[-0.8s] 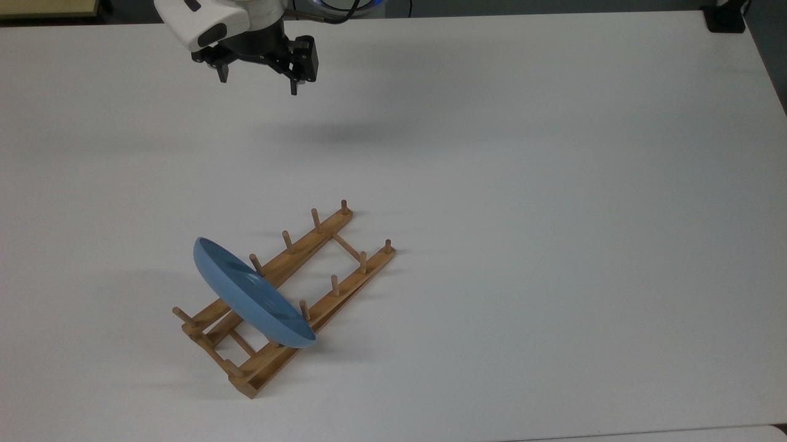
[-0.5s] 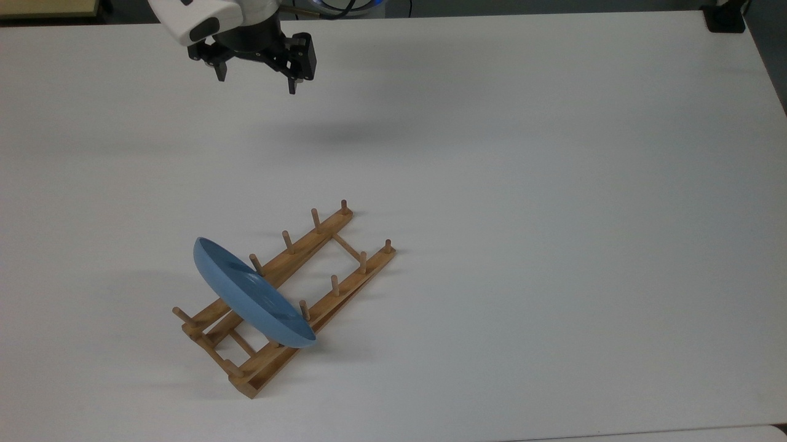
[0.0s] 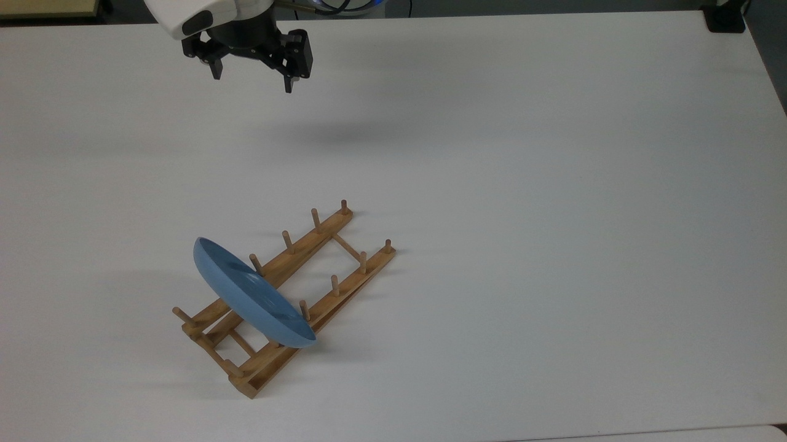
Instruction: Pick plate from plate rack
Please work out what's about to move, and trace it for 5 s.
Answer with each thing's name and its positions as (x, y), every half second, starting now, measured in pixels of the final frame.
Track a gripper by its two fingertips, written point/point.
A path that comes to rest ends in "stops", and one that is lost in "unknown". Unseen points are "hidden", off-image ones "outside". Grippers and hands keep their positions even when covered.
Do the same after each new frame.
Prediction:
blue plate: (255, 293) (255, 293) (255, 293) (255, 293) (255, 293) (255, 293) (255, 293) (257, 293) (256, 293) (239, 283) (249, 266)
gripper: (222, 75)/(287, 87) (217, 92)/(284, 103) (207, 149)/(278, 159) (181, 207)/(251, 215) (184, 226)/(241, 232) (183, 240)/(227, 244) (182, 252)/(220, 255) (196, 261)/(213, 263) (194, 261)/(200, 262) (165, 231)/(171, 232) (163, 208)/(168, 210)

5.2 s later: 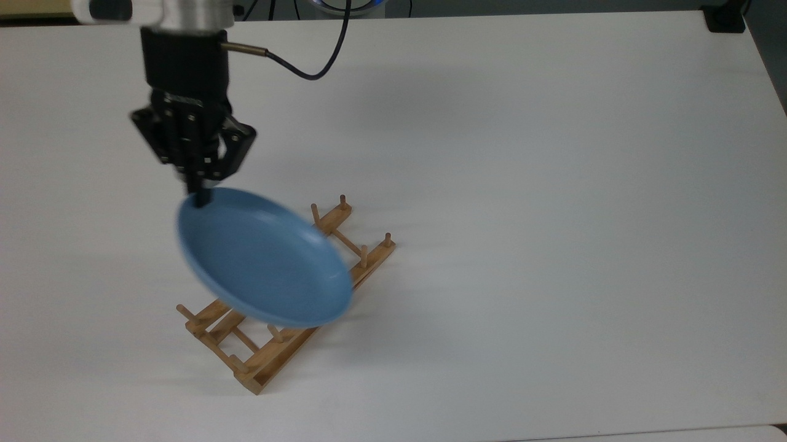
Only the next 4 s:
blue plate: (264, 258) (342, 168) (355, 107) (346, 128) (340, 137) stops
gripper: (198, 205)/(203, 206) (285, 139)/(289, 139) (291, 94)/(295, 93) (293, 127)/(296, 126) (285, 150)/(289, 149) (277, 152)/(296, 144) (257, 150)/(305, 138) (233, 77)/(296, 74) (228, 57)/(293, 65)

